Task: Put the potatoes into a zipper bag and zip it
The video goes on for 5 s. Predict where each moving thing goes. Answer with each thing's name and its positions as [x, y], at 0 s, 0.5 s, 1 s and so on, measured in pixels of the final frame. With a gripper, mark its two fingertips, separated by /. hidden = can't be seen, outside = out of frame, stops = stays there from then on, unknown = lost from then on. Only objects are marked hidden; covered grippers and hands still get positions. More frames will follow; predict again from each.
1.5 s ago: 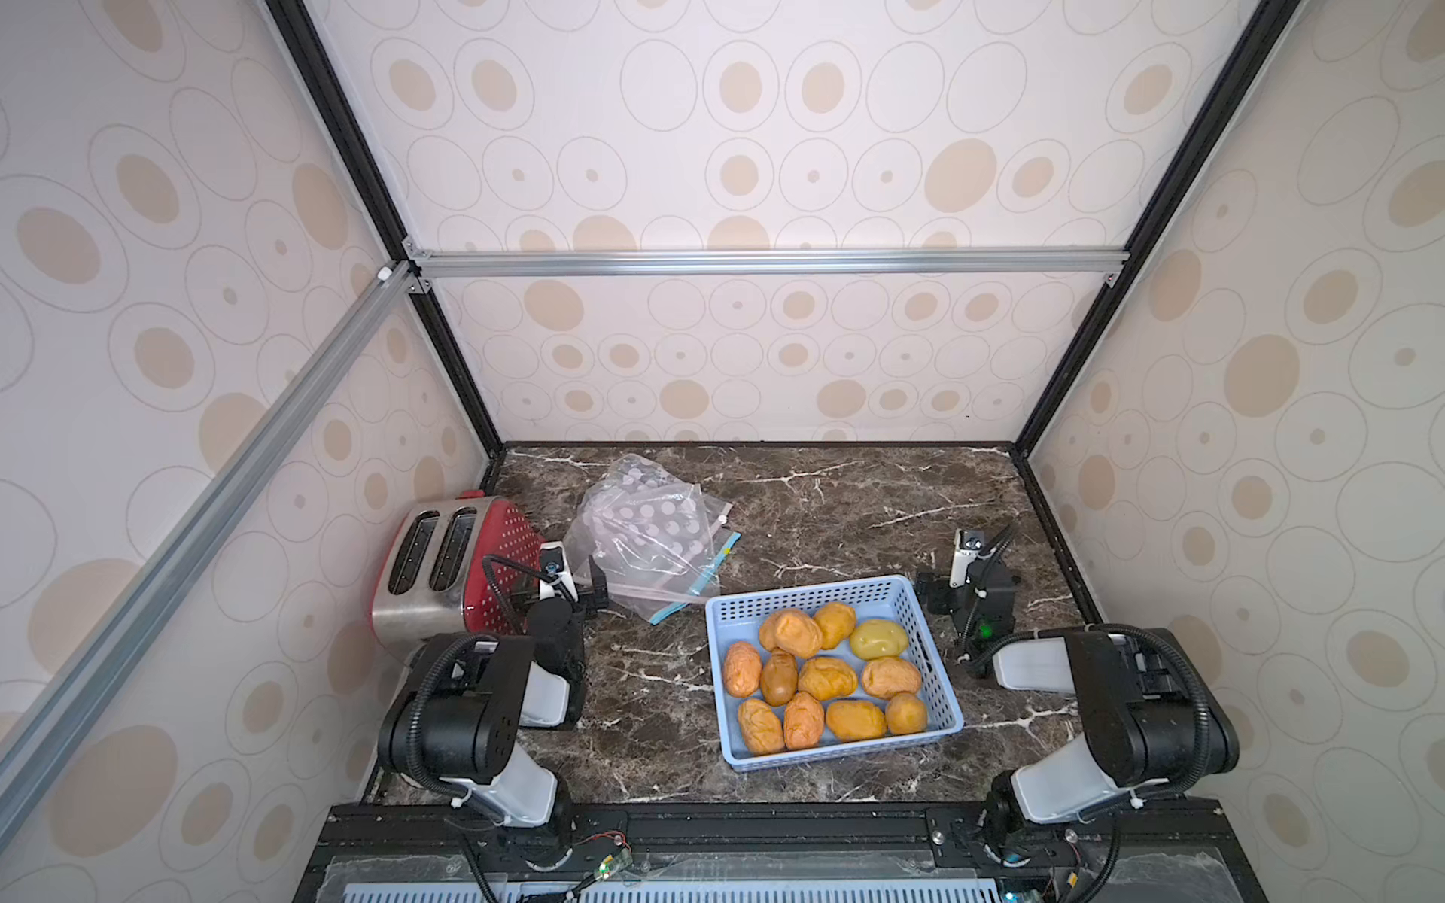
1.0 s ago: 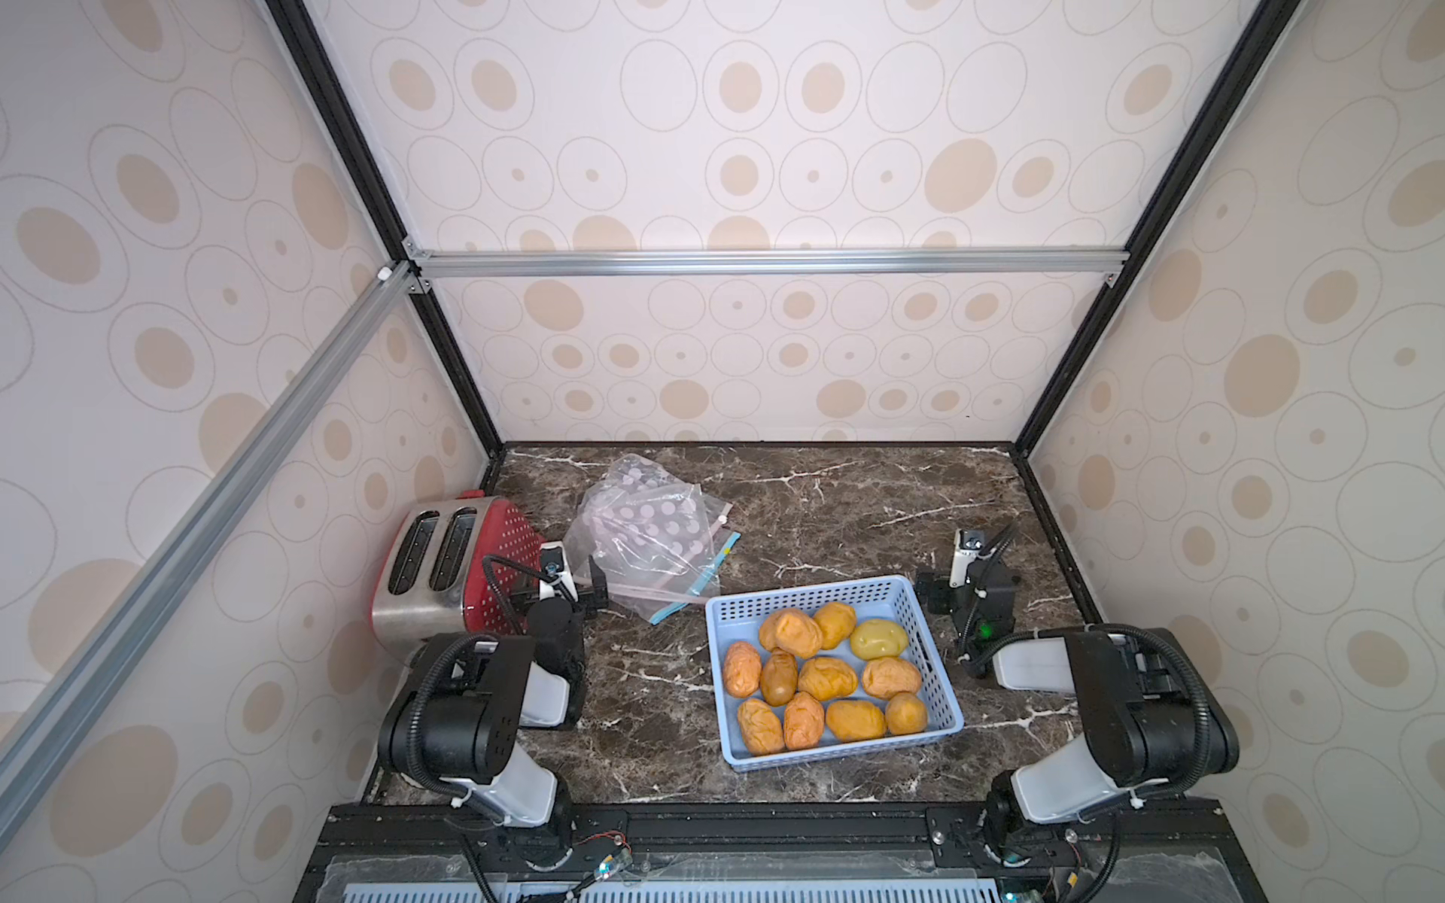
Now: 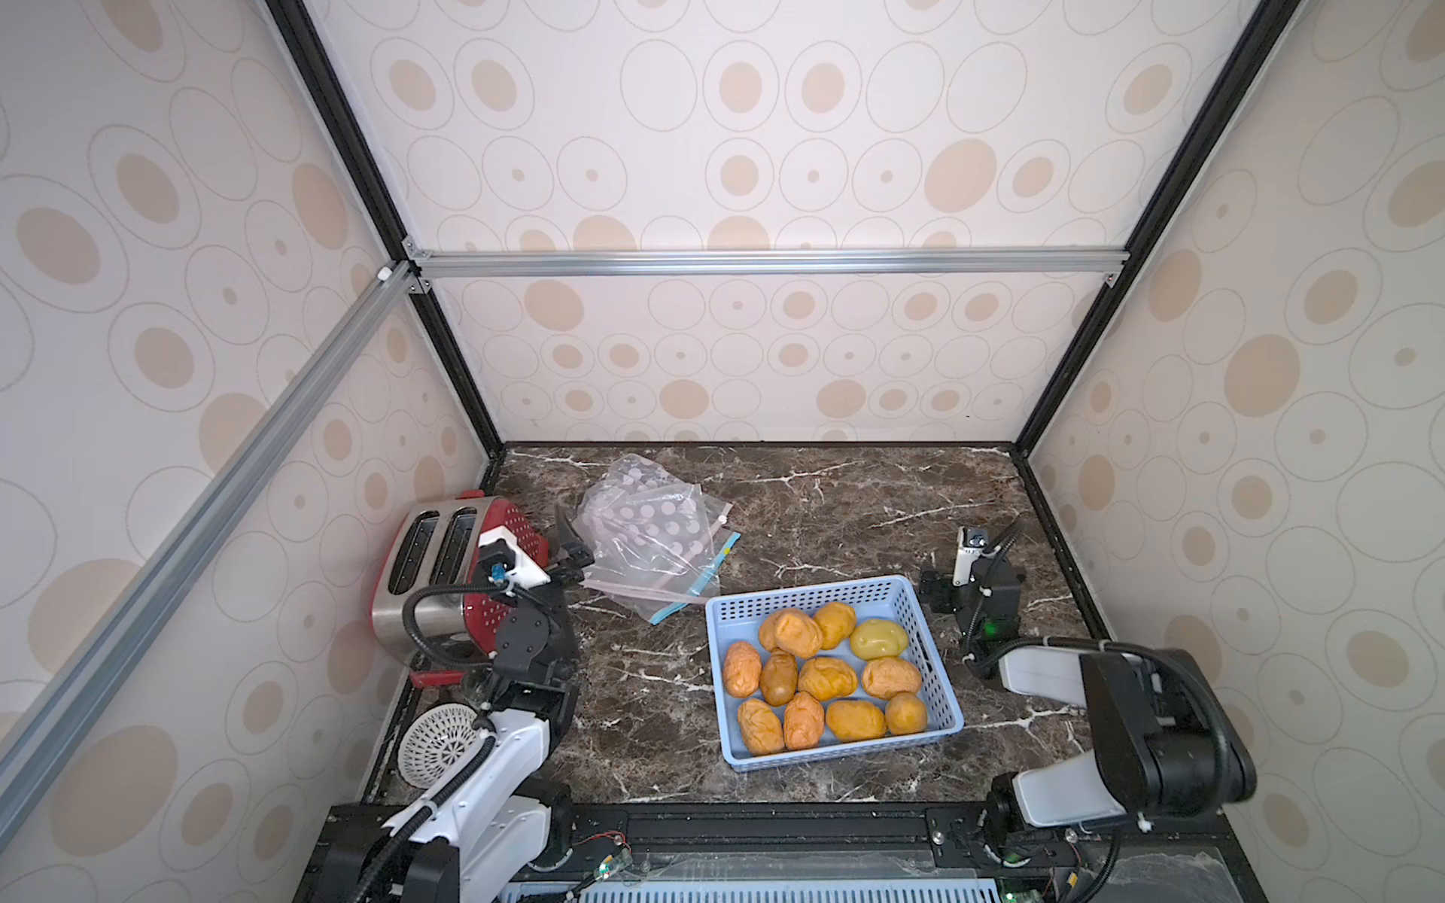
clear bag with pink zipper: [646, 531] [646, 531] [646, 531] [646, 531] [643, 516] [647, 503] [674, 528] [688, 526] [687, 524] [678, 525] [664, 528]
robot's left gripper: [493, 536]/[557, 510] [563, 403]/[632, 418] [642, 552]/[661, 592] [643, 555]/[656, 589] [643, 553]/[644, 555] [640, 483]/[641, 483] [676, 535]/[677, 536] [704, 531]/[705, 531] [697, 527]/[707, 530] [680, 542]/[697, 543] [664, 518]/[665, 518]
robot's right gripper: [932, 561]/[988, 564] [940, 525]/[983, 536] [933, 536]/[972, 551] [932, 539]/[970, 555] [931, 538]/[969, 554] [928, 537]/[961, 550] [773, 542]/[798, 539] [702, 526]/[730, 517] [712, 513]/[712, 513] [700, 521]/[700, 521] [697, 529]/[698, 529]

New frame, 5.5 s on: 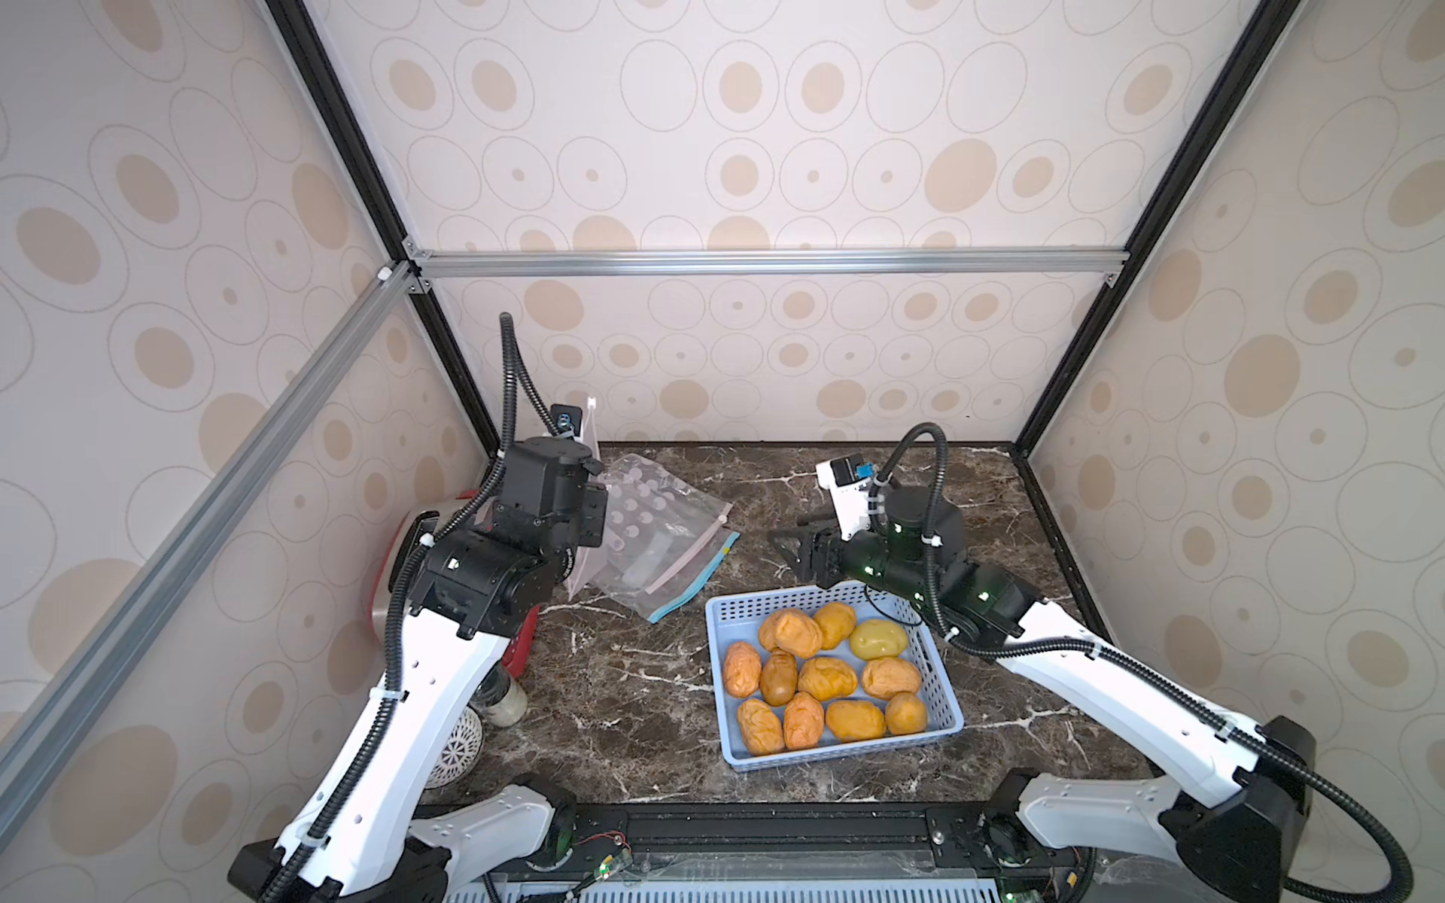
clear bag with pink zipper: [574, 515] [659, 623] [662, 628] [662, 630] [653, 628] [676, 602] [700, 576] [708, 562] [707, 573] [660, 563] [646, 621]
light orange potato: [797, 634] [797, 634] [797, 634] [797, 634] [808, 641] [775, 611] [743, 582] [740, 586] [712, 604] [661, 600] [614, 643]
robot's left gripper: [566, 483]/[568, 483] [681, 614]/[682, 614] [709, 610]/[711, 611] [707, 608]/[708, 609] [691, 608]/[693, 609] [713, 588]/[714, 589] [729, 560]/[730, 560] [721, 544]/[722, 544] [720, 557]/[721, 557] [646, 534]/[647, 534] [652, 591]/[654, 591]
robot's right gripper: [765, 530]/[793, 516] [781, 598]/[810, 584] [778, 651]/[816, 628] [770, 635]/[799, 613] [785, 630]/[797, 621] [783, 605]/[795, 597] [751, 564]/[760, 558] [741, 577]/[750, 573] [719, 560]/[737, 553] [750, 547]/[779, 521] [785, 590]/[813, 581]

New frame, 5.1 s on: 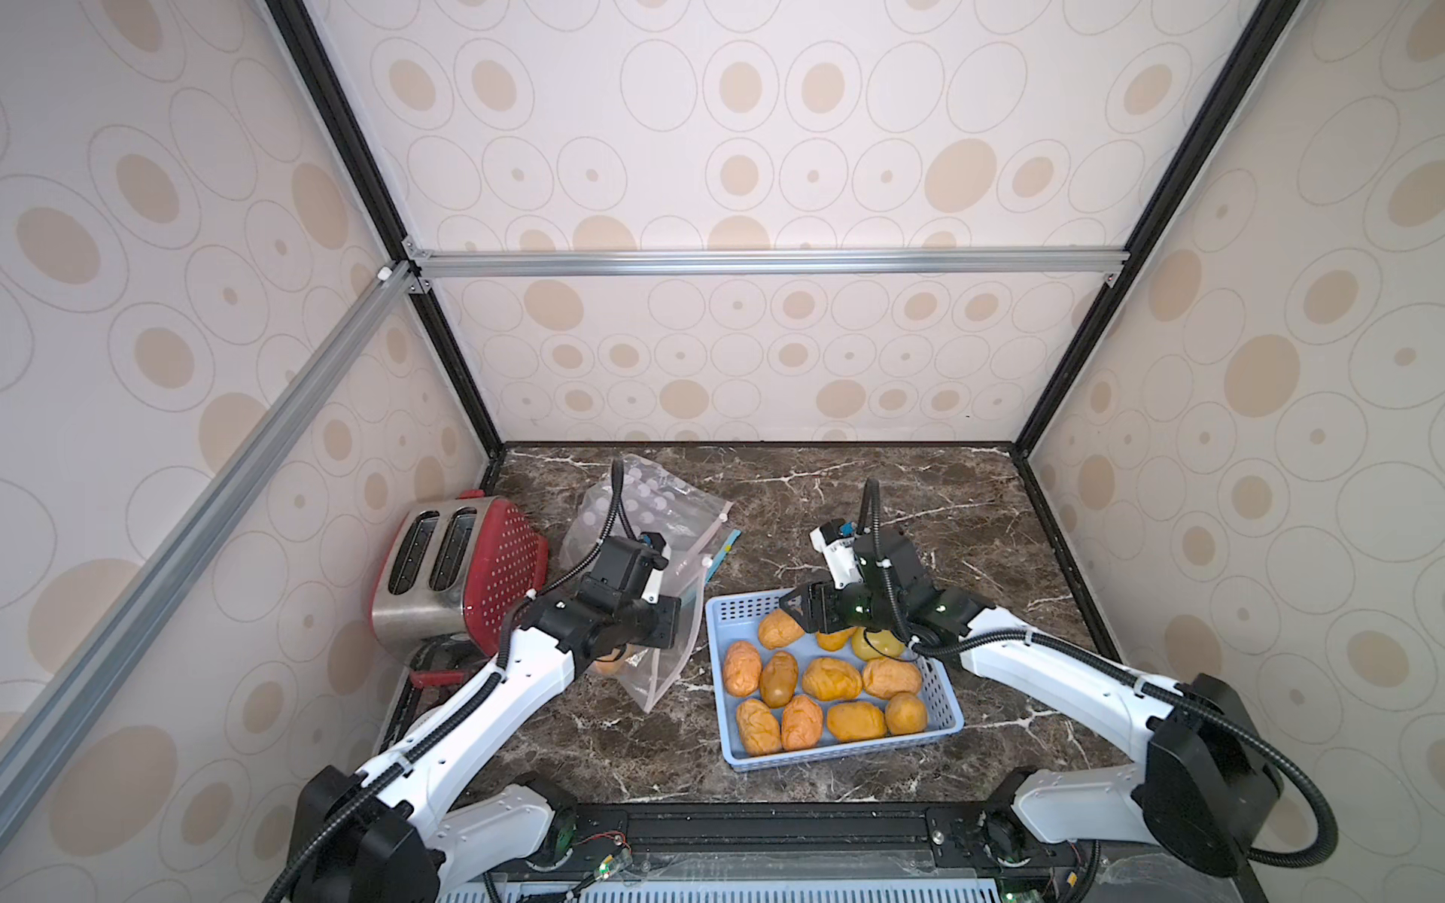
clear bag with pink zipper: [646, 637] [648, 638] [648, 639] [648, 639] [648, 639] [655, 635] [685, 616] [698, 607] stops
light orange potato: [605, 655] [611, 655] [612, 655] [612, 655] [612, 655] [620, 655] [660, 655] [682, 645] [682, 642] [682, 636] [679, 630]
yellow potato: [833, 628] [833, 628] [833, 628] [833, 628] [831, 630] [828, 621] [793, 606] [770, 606] [762, 596] [746, 596] [725, 596]
robot's left gripper: [666, 613]/[667, 613] [683, 626]/[684, 626] [682, 619]/[683, 619] [682, 617]/[683, 617] [681, 617]/[682, 617] [684, 617]/[685, 617] [707, 593]/[708, 593] [723, 584]/[724, 584] [730, 581]/[731, 580] stops
robot's right gripper: [780, 598]/[808, 591] [813, 620]/[849, 614] [819, 619]/[861, 615] [821, 610]/[863, 607] [819, 615]/[847, 614] [827, 603]/[848, 602] [780, 593]/[796, 586] [759, 594]/[773, 584] [758, 579]/[771, 568] [737, 582]/[751, 574] [723, 579]/[739, 571]

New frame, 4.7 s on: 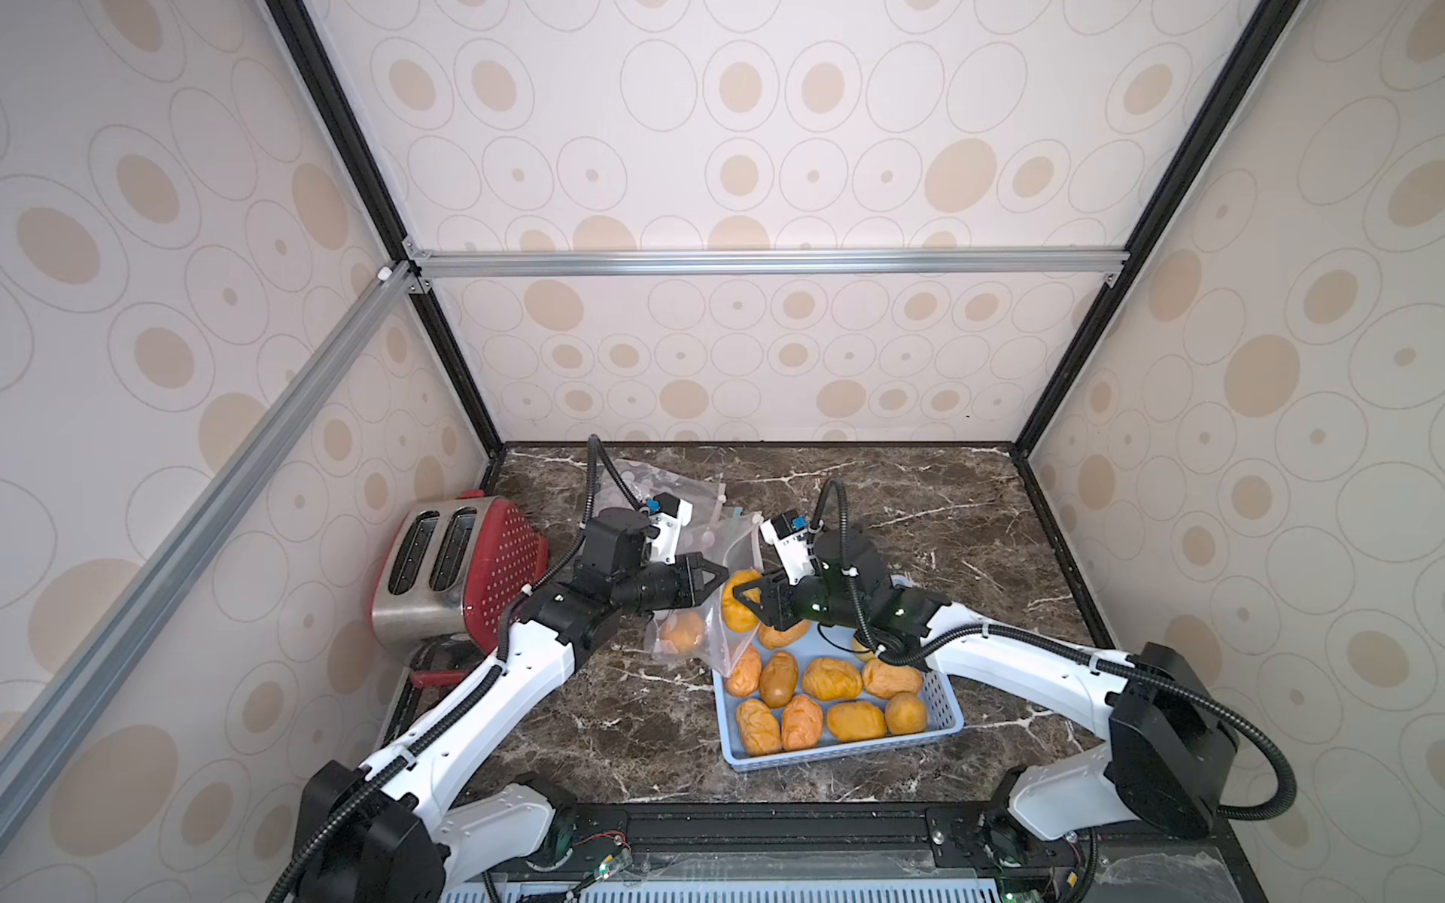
clear bag with pink zipper: [704, 598] [693, 594] [682, 589] [671, 585] [624, 622] [641, 634] [648, 639] stops
light orange potato: [682, 632] [677, 628] [671, 625] [666, 621] [604, 658] [624, 667] [634, 670] stops
yellow potato: [741, 598] [715, 594] [689, 591] [664, 587] hidden hidden hidden hidden hidden hidden hidden
brown potato: [779, 680] [779, 680] [779, 680] [779, 680] [779, 680] [779, 680] [779, 681] [780, 673] [774, 655] [751, 633] [712, 635]
robot's left gripper: [726, 574]/[727, 574] [727, 571]/[728, 571] [720, 574]/[720, 573] [639, 554]/[640, 554] [633, 588]/[634, 588] [672, 611]/[673, 611] stops
robot's right gripper: [734, 587]/[748, 579] [716, 573]/[739, 565] [731, 569]/[762, 553] [794, 603]/[831, 585] [790, 654]/[824, 639] [772, 674]/[803, 665] [755, 673]/[786, 666] [759, 669]/[783, 663] [767, 648]/[790, 640] [732, 612]/[751, 605] [680, 615]/[698, 608]

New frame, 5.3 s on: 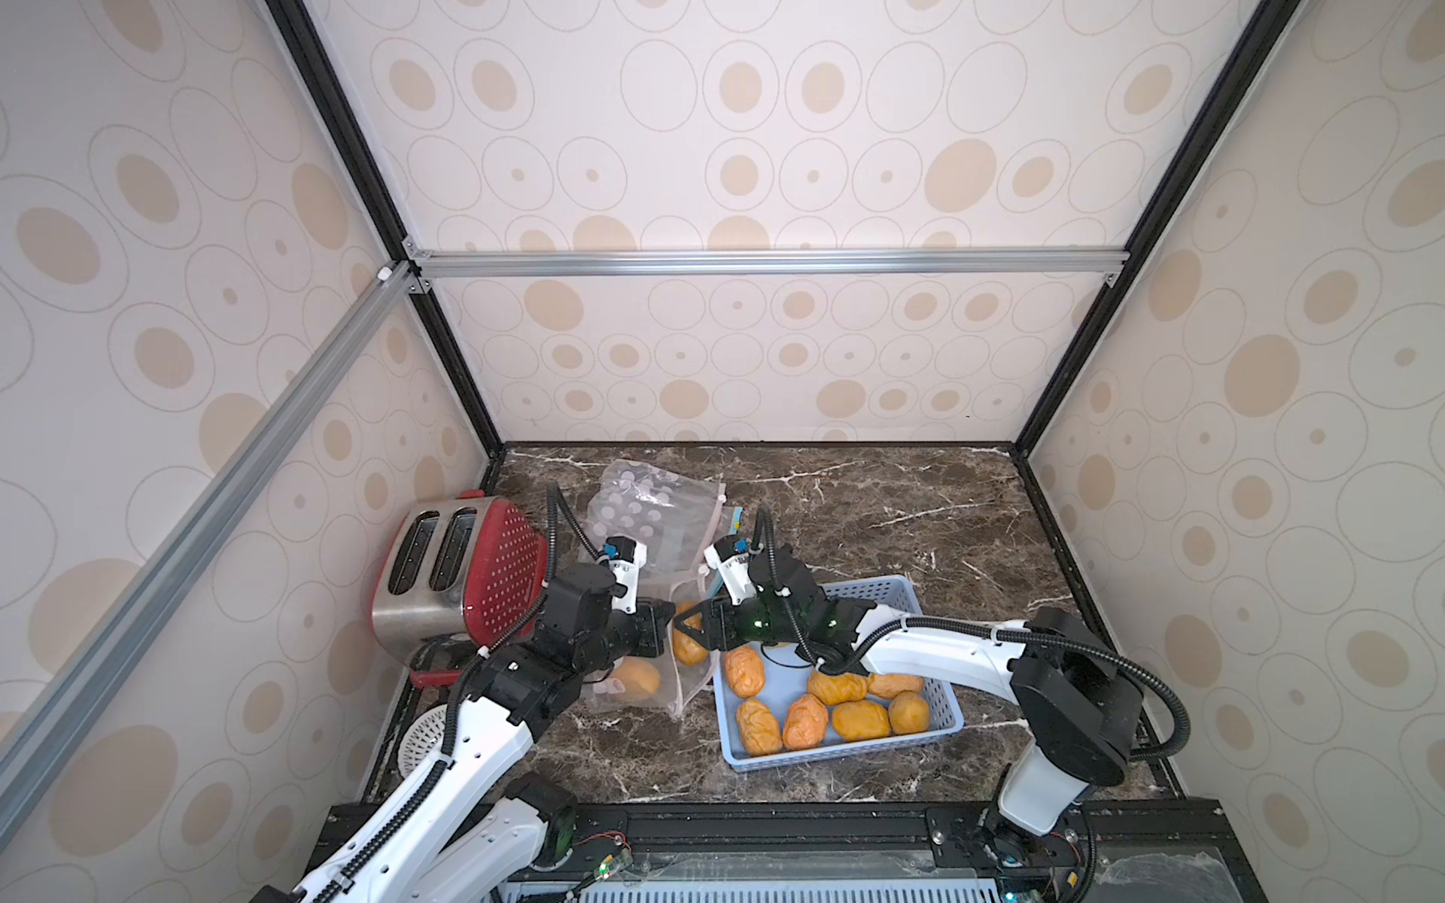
golden potato: [838, 682] [838, 682] [838, 682] [838, 682] [838, 682] [835, 684] [818, 667] [797, 646] [775, 626] [754, 621] [717, 622]
robot's right gripper: [674, 618]/[693, 612] [678, 611]/[703, 597] [760, 611]/[793, 593] [819, 667]/[855, 648] [827, 691]/[863, 659] [824, 702]/[853, 670] [812, 689]/[836, 667] [791, 660]/[815, 641] [771, 642]/[791, 623] [756, 639]/[774, 621] [712, 630]/[732, 616]

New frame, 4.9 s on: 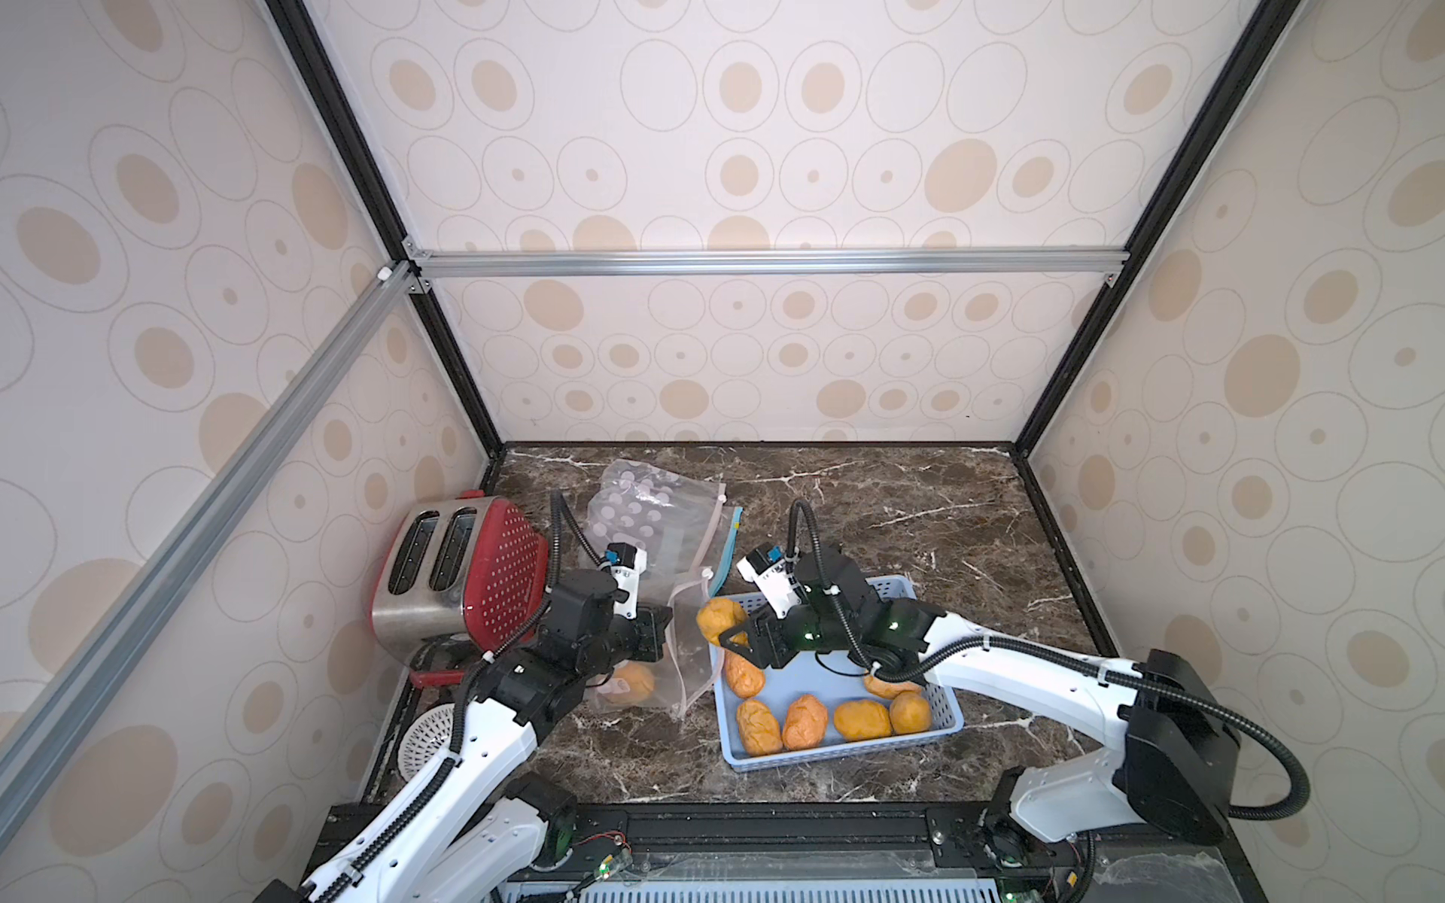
clear bag with pink zipper: [650, 643] [650, 643] [650, 643] [646, 648] [666, 616] [695, 629] [723, 642] [741, 651] stops
light orange potato: [632, 677] [632, 677] [632, 677] [630, 680] [639, 648] [702, 651] [764, 653] [800, 655] stops
yellow potato: hidden hidden hidden hidden [668, 580] [693, 603] [717, 625] [733, 640] stops
golden potato: [722, 621] [693, 625] [689, 630] [677, 650] [686, 641] [694, 655] [702, 669] [711, 676] stops
robot's left gripper: [669, 612]/[670, 612] [668, 612]/[669, 612] [667, 611]/[668, 612] [663, 609]/[664, 609] [629, 570]/[631, 570] [672, 552]/[673, 553] [731, 568]/[732, 569] [737, 592]/[737, 593] stops
robot's right gripper: [721, 637]/[740, 621] [691, 638]/[711, 626] [681, 643]/[707, 630] [686, 635]/[711, 615] [714, 629]/[736, 600] [773, 644]/[792, 599] [801, 665]/[816, 620] [778, 677]/[787, 636] [763, 677]/[767, 650] [763, 670]/[766, 651] [762, 661]/[763, 656]

